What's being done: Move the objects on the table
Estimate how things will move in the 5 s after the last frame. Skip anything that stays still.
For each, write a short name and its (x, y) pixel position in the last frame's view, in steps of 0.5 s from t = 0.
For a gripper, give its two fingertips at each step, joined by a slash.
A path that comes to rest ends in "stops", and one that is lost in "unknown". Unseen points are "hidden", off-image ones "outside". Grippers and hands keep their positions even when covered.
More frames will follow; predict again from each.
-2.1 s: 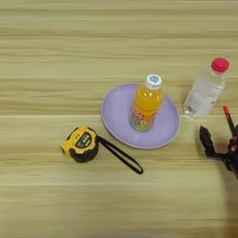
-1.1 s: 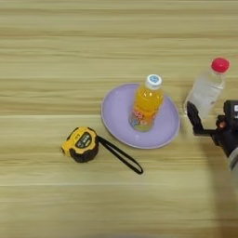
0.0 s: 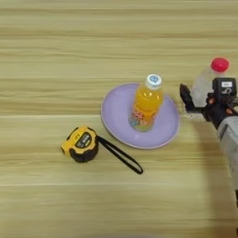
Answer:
clear water bottle with red cap: (206, 90) (206, 90) (207, 93) (210, 99) (211, 102) stops
black robot gripper: (181, 84)/(216, 83) (185, 84)/(215, 82) (188, 86)/(217, 85) (191, 91)/(220, 90) (192, 96)/(221, 95) (189, 100)/(222, 98) (187, 103)/(223, 102) (193, 107)/(231, 106) (197, 116)/(236, 117) (198, 129)/(235, 127) (178, 139)/(214, 128)

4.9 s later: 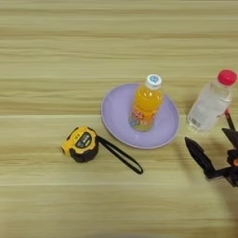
black robot gripper: (185, 137)/(222, 129) (151, 144)/(183, 125) (113, 154)/(141, 126) (97, 153)/(123, 122) (83, 153)/(107, 120) (73, 154)/(98, 124) (70, 157)/(94, 127) (70, 158)/(92, 128) (68, 157)/(90, 128) (70, 153)/(89, 128) (72, 149)/(90, 127)

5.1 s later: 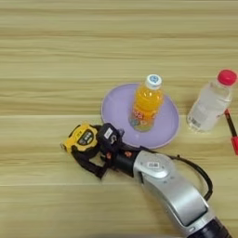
clear water bottle with red cap: (211, 103) (211, 103) (211, 103) (211, 103) (211, 103) (211, 103) (211, 102) (212, 102) (215, 98) stops
yellow and black tape measure: (82, 141) (84, 134) (100, 129) (126, 130) (153, 131) (179, 131) (205, 131) (230, 130) hidden hidden hidden
black robot gripper: (72, 148)/(90, 126) (74, 141)/(92, 118) (88, 136)/(108, 113) (113, 135)/(135, 115) (138, 134)/(163, 117) (163, 133)/(189, 119) (190, 130)/(211, 118) (216, 128)/(234, 118) (231, 123)/(236, 114) outside outside

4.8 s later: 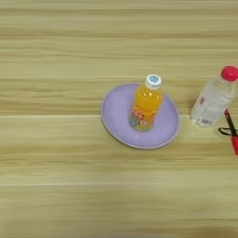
black robot gripper: outside outside outside outside outside (224, 122)/(235, 112) (198, 135)/(223, 121) (170, 140)/(202, 123) (147, 131)/(177, 113) (136, 123)/(165, 105) (130, 117)/(160, 101)

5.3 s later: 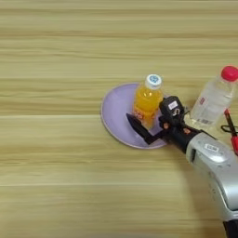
orange juice bottle with white cap: (147, 105) (147, 105) (147, 104) (147, 103) (144, 101) (128, 98) (98, 109) (80, 125) (75, 135) (73, 137) (72, 138)
black robot gripper: (126, 113)/(157, 98) (125, 108)/(155, 94) (126, 105)/(154, 93) (127, 104)/(152, 93) (124, 102)/(149, 91) (107, 100)/(132, 88) (78, 113)/(103, 99) (60, 130)/(85, 115) (55, 141)/(79, 125) (52, 145)/(81, 125) (51, 148)/(85, 123)

